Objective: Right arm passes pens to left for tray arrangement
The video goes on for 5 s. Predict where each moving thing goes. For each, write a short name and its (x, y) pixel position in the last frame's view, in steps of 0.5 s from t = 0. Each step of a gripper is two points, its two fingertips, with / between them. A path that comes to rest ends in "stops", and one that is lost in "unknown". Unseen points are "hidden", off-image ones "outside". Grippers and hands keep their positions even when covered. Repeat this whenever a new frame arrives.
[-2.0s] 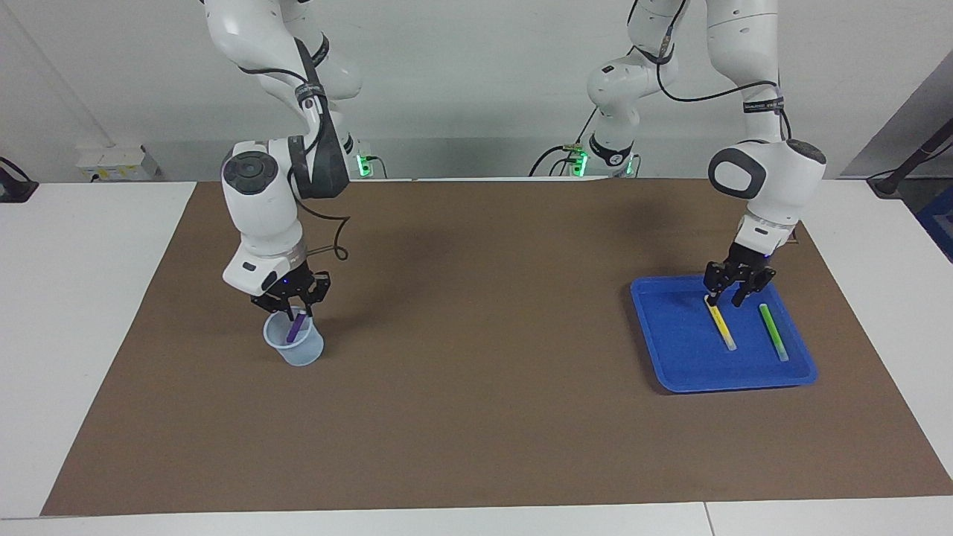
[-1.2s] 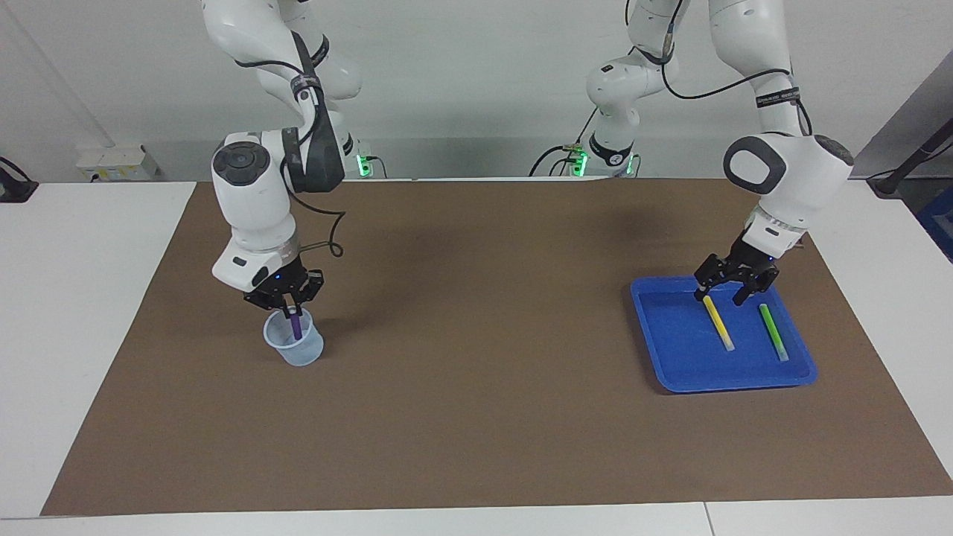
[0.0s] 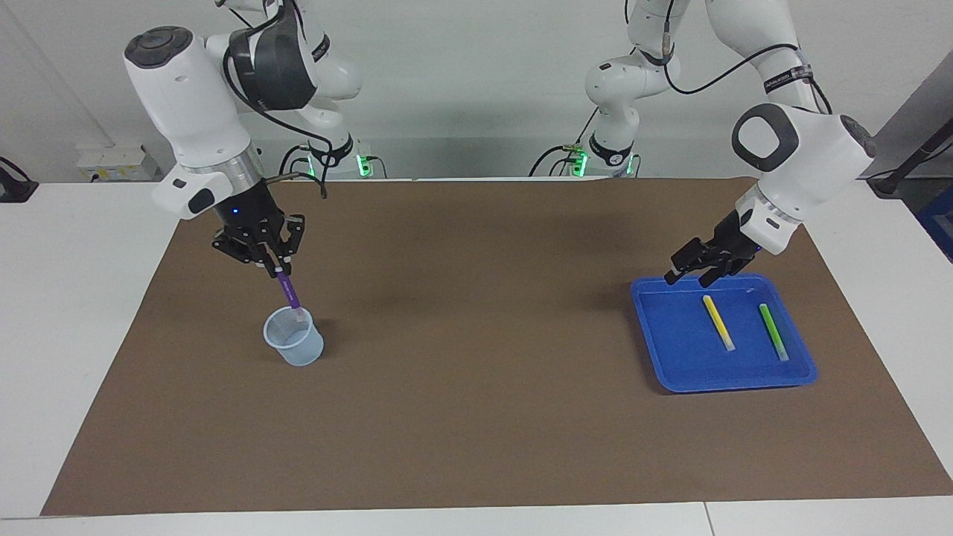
purple pen: (290, 295) (378, 279) (461, 282) (515, 290) (521, 292) (522, 292) (523, 292) (524, 295) (535, 295) (563, 295) (599, 304)
robot's left gripper: (662, 281)/(690, 284) (626, 277)/(638, 273) (589, 273)/(588, 252) (571, 275)/(563, 251) (558, 293)/(550, 271) (535, 301)/(530, 284) (517, 301)/(515, 290) (517, 301)/(516, 296) (522, 299)/(522, 295) (558, 303)/(562, 299) (601, 309)/(607, 307)
robot's right gripper: (287, 270)/(298, 268) (381, 254)/(391, 253) (459, 256)/(467, 255) (504, 271)/(511, 271) (505, 271)/(512, 271) (504, 271)/(512, 271) (504, 271)/(512, 271) (506, 270)/(514, 270) (483, 276)/(506, 276) (391, 265)/(430, 264) (273, 239)/(323, 234)

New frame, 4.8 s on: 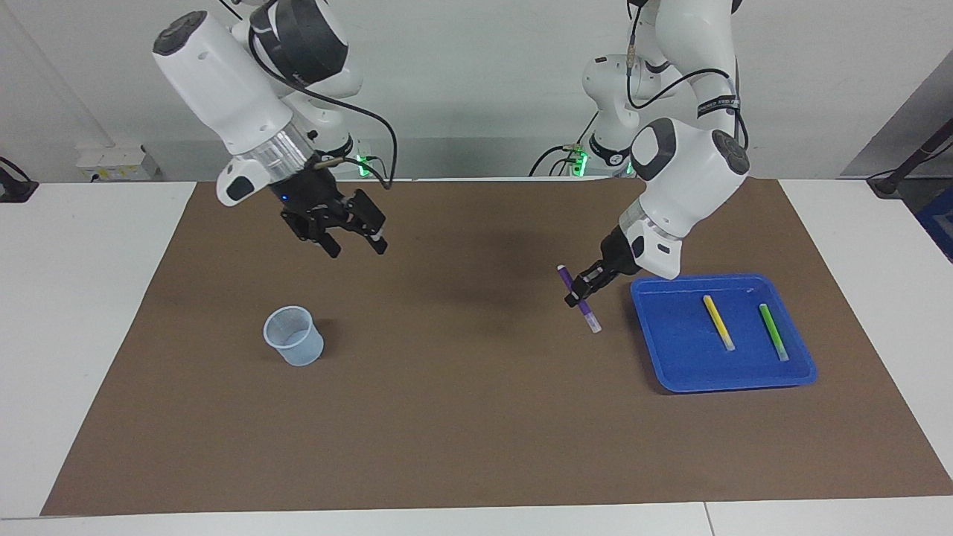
purple pen: (579, 299) (633, 312) (660, 319) (681, 332) (676, 333) (678, 333) (672, 332) stops
robot's left gripper: (586, 307)/(592, 305) (628, 312)/(637, 311) (665, 323)/(674, 323) (674, 332)/(683, 332) (670, 332)/(677, 333) (670, 332)/(678, 332) (662, 330)/(688, 330) (660, 330)/(700, 329) (664, 327)/(707, 328) (663, 286)/(709, 286) (673, 266)/(720, 266)
robot's right gripper: (307, 247)/(353, 242) (236, 234)/(290, 229) (219, 222)/(274, 219) (213, 213)/(268, 211) (199, 185)/(253, 184) (212, 170)/(264, 169) (212, 153)/(265, 153) stops

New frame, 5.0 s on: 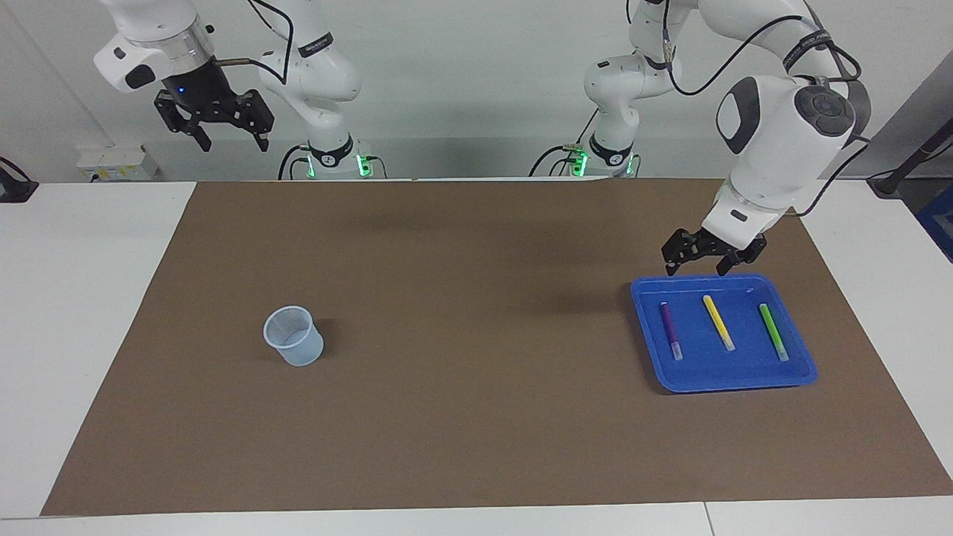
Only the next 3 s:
robot's left gripper: (672, 268)/(719, 267) (684, 231)/(733, 229) (705, 193)/(754, 189) (708, 172)/(757, 169) (718, 188)/(767, 184) (716, 185)/(764, 181) (711, 184)/(758, 181)

